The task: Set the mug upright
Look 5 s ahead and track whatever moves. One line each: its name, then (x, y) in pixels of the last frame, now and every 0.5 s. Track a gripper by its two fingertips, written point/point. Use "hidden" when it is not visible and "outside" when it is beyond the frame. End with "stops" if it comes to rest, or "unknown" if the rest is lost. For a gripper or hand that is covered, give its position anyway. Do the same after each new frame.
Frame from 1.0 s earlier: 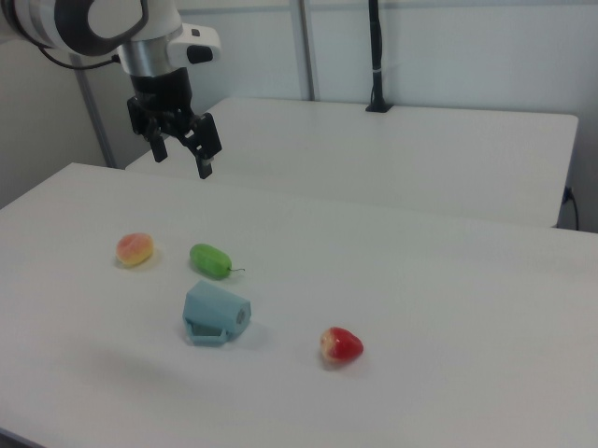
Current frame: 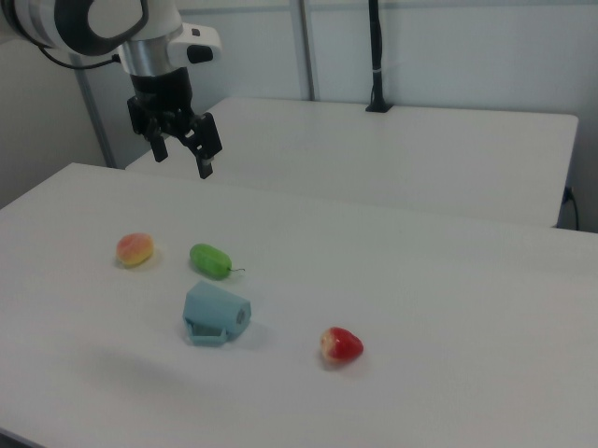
light blue mug: (216, 313) (216, 313) (216, 313) (216, 313) (216, 313) (216, 313) (216, 313) (216, 313) (215, 312) (203, 309) (192, 305)
gripper: (206, 175)/(165, 161) (203, 177)/(162, 163) (175, 168)/(135, 155) (153, 174)/(121, 171) (155, 210)/(128, 213) (171, 249)/(146, 257) (193, 271)/(169, 282) (209, 280)/(186, 291) (223, 291)/(199, 306) (227, 306)/(217, 314) (222, 304)/(214, 307)

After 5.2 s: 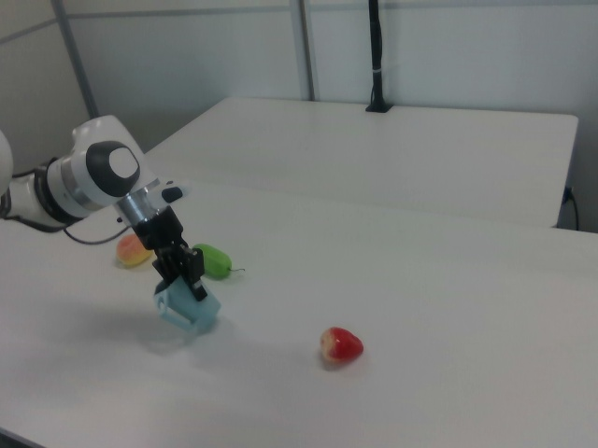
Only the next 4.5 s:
light blue mug: (188, 304) (196, 289) (204, 274) (235, 276) (267, 279) (274, 280) stops
gripper: (206, 299)/(202, 299) (185, 275)/(182, 274) (229, 280)/(224, 279) (278, 273)/(273, 272) (294, 288)/(289, 287) (299, 286)/(283, 282) (298, 221)/(255, 213) (201, 153)/(160, 137) (157, 151)/(117, 134) (181, 154)/(137, 143)

